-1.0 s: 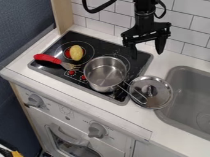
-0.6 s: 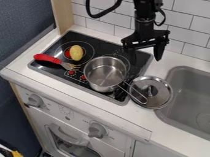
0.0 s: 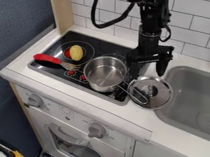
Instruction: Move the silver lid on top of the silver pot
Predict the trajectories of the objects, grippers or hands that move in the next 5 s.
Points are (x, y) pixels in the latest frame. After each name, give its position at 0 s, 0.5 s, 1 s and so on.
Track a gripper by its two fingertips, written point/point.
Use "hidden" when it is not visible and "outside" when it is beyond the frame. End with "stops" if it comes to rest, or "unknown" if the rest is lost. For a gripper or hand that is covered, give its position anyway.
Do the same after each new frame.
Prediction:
silver lid: (151, 92) (151, 92) (150, 92) (152, 92) (154, 92) (154, 84) (151, 71) (144, 61) (116, 62) (109, 68) (103, 70)
black robot gripper: (135, 79)/(160, 77) (141, 87)/(167, 85) (145, 92)/(172, 91) (148, 95)/(159, 96) (151, 94)/(158, 94) (151, 86)/(156, 86) (149, 74)/(154, 73) (142, 64)/(147, 63) (115, 65)/(119, 64) (107, 70)/(112, 69) (100, 73)/(106, 71)

